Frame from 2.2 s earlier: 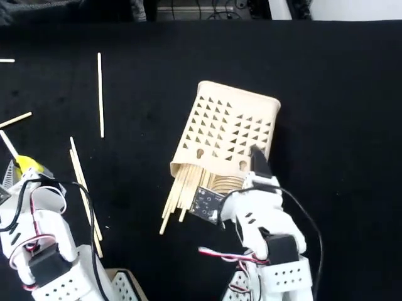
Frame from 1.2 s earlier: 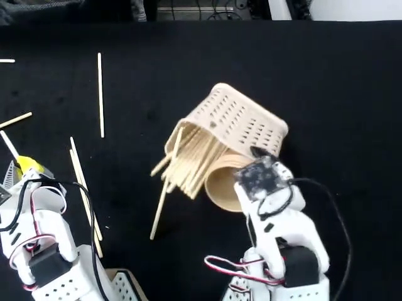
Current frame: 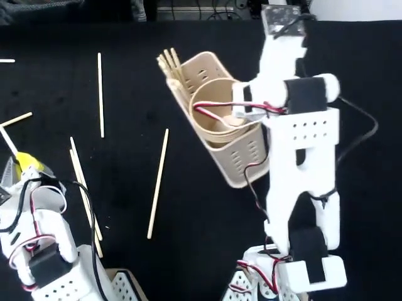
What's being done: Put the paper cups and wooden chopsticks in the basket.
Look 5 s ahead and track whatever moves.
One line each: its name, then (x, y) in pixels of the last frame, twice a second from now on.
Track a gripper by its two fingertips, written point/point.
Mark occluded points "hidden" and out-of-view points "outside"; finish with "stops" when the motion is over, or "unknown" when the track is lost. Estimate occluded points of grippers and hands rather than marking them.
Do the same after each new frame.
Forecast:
beige perforated basket: (220, 122) (195, 149) (202, 153) (214, 154) (224, 153) stops
stack of brown paper cups: (224, 117) (198, 156) (205, 159) (223, 158) (240, 156) stops
bundle of wooden chopsticks: (190, 100) (165, 125) (180, 124) (196, 121) (207, 118) (208, 117) (208, 117) (208, 117) (208, 117) (209, 117) (217, 116)
wooden chopstick: (27, 171) (67, 100) (85, 164) (62, 188) (30, 186) stops
wooden chopstick: (100, 95) (100, 95) (100, 95) (100, 95) (100, 95) (96, 88) (83, 69) (72, 48) (90, 40) (114, 47) (169, 56)
left gripper: (11, 156)/(17, 152) (57, 96)/(68, 95) (129, 86)/(138, 85) (112, 91)/(129, 85) (77, 104)/(101, 96) (88, 102)/(109, 99) (80, 82)/(93, 80) (72, 61)/(79, 59) (89, 47)/(97, 45) (123, 69)/(132, 68) (173, 89)/(181, 89)
right gripper: (246, 117)/(259, 113) (223, 158)/(236, 152) (228, 160)/(241, 156) (243, 160)/(257, 157) (258, 157)/(272, 157) stops

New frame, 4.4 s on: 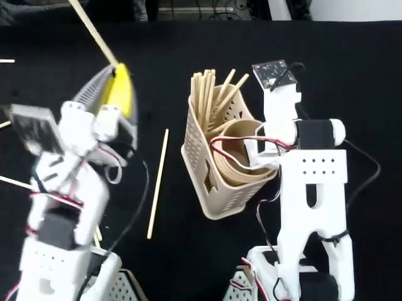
bundle of wooden chopsticks: (208, 117) (216, 116) (221, 116) (219, 116) (217, 117) (215, 117) stops
wooden chopstick: (30, 186) (30, 186) (30, 186) (30, 186) (30, 186) (30, 186) (31, 190) (91, 137) (165, 69) (195, 96) (202, 117)
wooden chopstick: (102, 45) (158, 54) (199, 69) (178, 107) (157, 145) (153, 153) stops
left gripper: (112, 65)/(122, 63) (163, 85)/(171, 85) (188, 106)/(196, 106) (108, 128)/(121, 124) (28, 151)/(46, 143) (17, 181)/(27, 173) (20, 185)/(27, 180) (83, 133)/(92, 130) (161, 68)/(173, 67) (184, 76)/(204, 81) (161, 132)/(185, 139)
right gripper: (258, 157)/(272, 156) (257, 157)/(271, 156) (257, 157)/(270, 156) (255, 157)/(269, 156) (254, 158)/(268, 157) (251, 159)/(265, 158) stops

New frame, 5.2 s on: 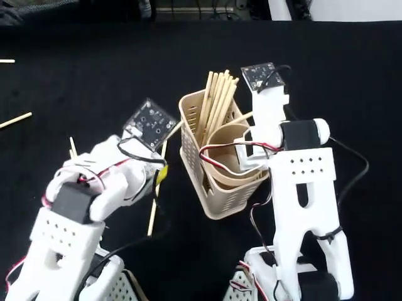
wooden chopstick: (151, 152) (150, 150) (150, 149) (150, 148) (150, 148) (147, 142) (145, 134) (143, 95) (141, 57) (176, 60) (193, 88)
left gripper: (144, 162)/(166, 169) (131, 162)/(149, 167) (118, 161)/(132, 164) (119, 157)/(130, 159) (140, 146)/(151, 151) (143, 138)/(154, 143) (142, 130)/(152, 133) (136, 101)/(145, 104) (136, 64)/(145, 66) (169, 56)/(181, 57) (177, 79)/(196, 83)

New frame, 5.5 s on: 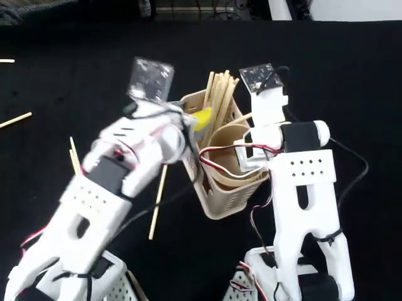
beige perforated basket: (221, 154) (228, 152) (236, 150) (236, 150) (225, 153) (209, 155) (197, 155) stops
stack of brown paper cups: (234, 158) (244, 156) (253, 155) (254, 155) (239, 158) (221, 161) (209, 164) (210, 162) (213, 158) stops
bundle of wooden chopsticks: (212, 117) (224, 115) (235, 114) (236, 114) (217, 117) (192, 123) (173, 129) (172, 128) (169, 127) stops
wooden chopstick: (202, 117) (213, 115) (225, 114) (225, 114) (207, 118) (185, 124) (170, 129) (169, 128) stops
wooden chopstick: (210, 117) (222, 115) (233, 114) (234, 114) (214, 117) (190, 123) (173, 129) (172, 128) (170, 127) stops
wooden chopstick: (161, 185) (162, 184) (163, 183) (156, 172) (125, 125) (116, 84) (152, 63) (170, 80) (176, 110) (178, 121) (178, 121)
left gripper: (185, 102)/(211, 109) (175, 133)/(194, 138) (164, 164)/(176, 168) (153, 166)/(161, 169) (120, 123)/(129, 124) (112, 86)/(122, 88) (148, 64)/(157, 65) (130, 76)/(145, 72) (47, 96)/(79, 82) outside outside
right gripper: (249, 159)/(263, 158) (258, 159)/(272, 158) (267, 158)/(281, 158) (268, 158)/(282, 158) (254, 159)/(268, 158) (236, 161)/(250, 158) (225, 162)/(238, 159) (226, 161)/(239, 157) (228, 156)/(241, 153) (229, 154)/(242, 150) (228, 153)/(241, 149)

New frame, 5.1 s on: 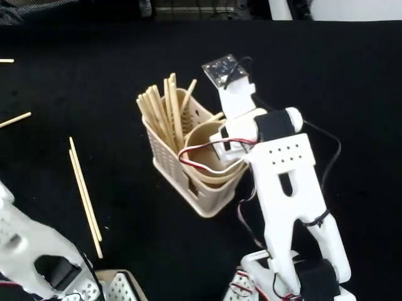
beige perforated basket: (197, 153) (197, 153) (197, 153) (175, 149) (145, 147) (136, 145) (137, 141) stops
stack of brown paper cups: (213, 155) (213, 155) (213, 155) (191, 154) (160, 156) (149, 154) (149, 147) stops
bundle of wooden chopsticks: (168, 125) (168, 125) (168, 125) (148, 122) (113, 132) (100, 134) (102, 126) (103, 122) stops
wooden chopstick: (168, 125) (168, 125) (168, 125) (148, 122) (113, 132) (100, 134) (102, 126) (103, 122) stops
wooden chopstick: (169, 125) (169, 125) (169, 125) (149, 122) (114, 131) (101, 133) (103, 124) (104, 121) stops
wooden chopstick: (178, 120) (178, 120) (178, 120) (157, 118) (119, 126) (106, 127) (109, 118) (111, 115) stops
wooden chopstick: (9, 122) (9, 122) (10, 158) (9, 136) (32, 118) (57, 116) (72, 116) (79, 94) (82, 68) (91, 95) (99, 125)
left gripper: outside outside outside outside (19, 78)/(28, 75) (33, 83)/(42, 81) (56, 91)/(65, 90) (65, 75)/(75, 73) (69, 54)/(77, 51) outside outside
right gripper: (228, 152)/(241, 149) (228, 152)/(241, 149) (228, 152)/(241, 149) (207, 151)/(220, 147) (178, 152)/(190, 146) (167, 150)/(179, 143) (168, 144)/(180, 137) stops

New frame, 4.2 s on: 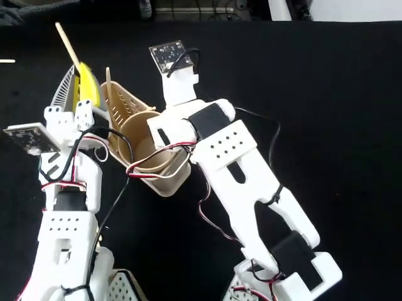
wooden chopstick: (86, 77) (94, 107) (99, 125) stops
wooden chopstick: hidden hidden hidden hidden hidden hidden hidden (8, 129) (19, 112) (64, 99) (107, 105)
left gripper: (74, 65)/(82, 62) outside outside outside outside outside outside outside (3, 84)/(12, 81) (45, 82)/(56, 79) (43, 68)/(64, 59)

